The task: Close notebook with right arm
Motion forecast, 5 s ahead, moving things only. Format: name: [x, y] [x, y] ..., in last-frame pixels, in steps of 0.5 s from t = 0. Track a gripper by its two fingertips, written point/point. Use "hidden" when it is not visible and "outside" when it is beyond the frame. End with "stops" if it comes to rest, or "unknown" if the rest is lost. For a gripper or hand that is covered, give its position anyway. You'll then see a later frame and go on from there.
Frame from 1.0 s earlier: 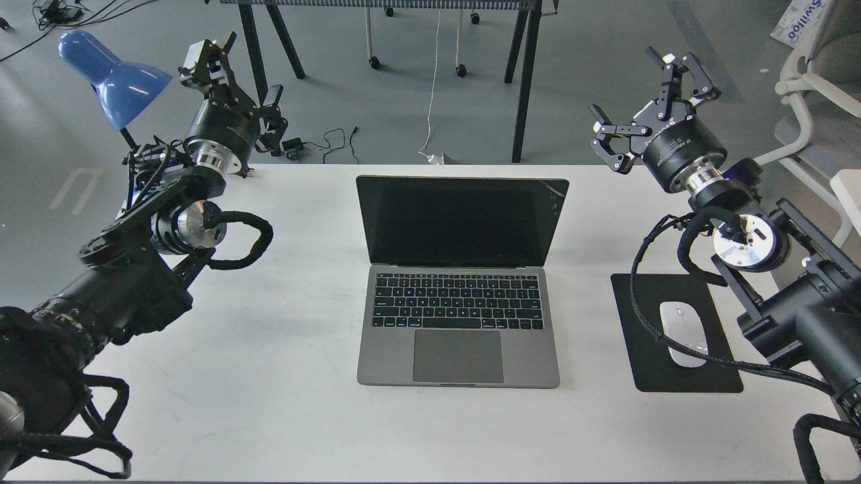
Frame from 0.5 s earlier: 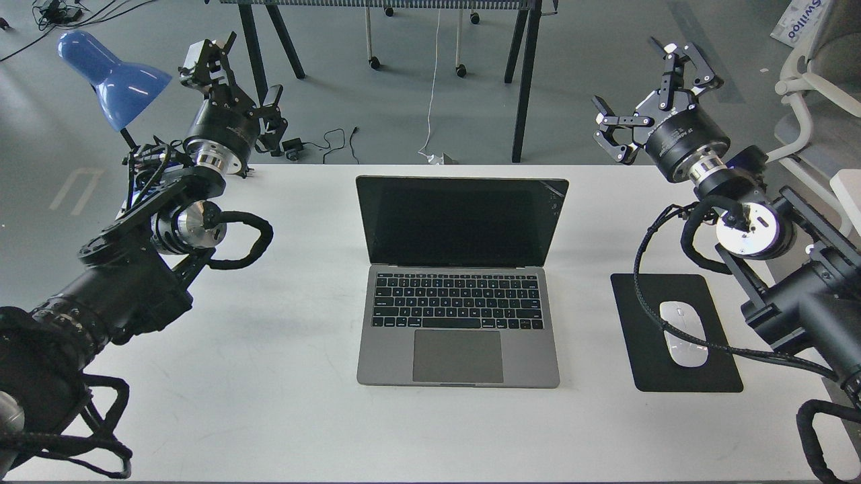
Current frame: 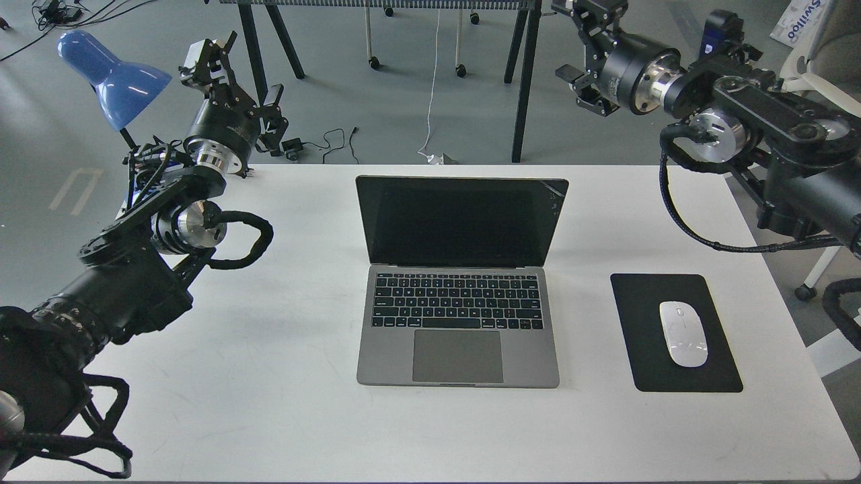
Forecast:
grey laptop: [460, 281] [460, 281] [460, 294] [460, 311] [459, 324] stops
robot's right gripper: [545, 14]/[552, 73] [497, 82]/[514, 133] [498, 117]/[516, 166] [477, 191]/[505, 229] [473, 285]/[510, 311] [485, 320]/[523, 342] [477, 249]/[509, 278] outside/[566, 61] outside/[603, 47] [676, 17]/[617, 70] [667, 19]/[609, 72]

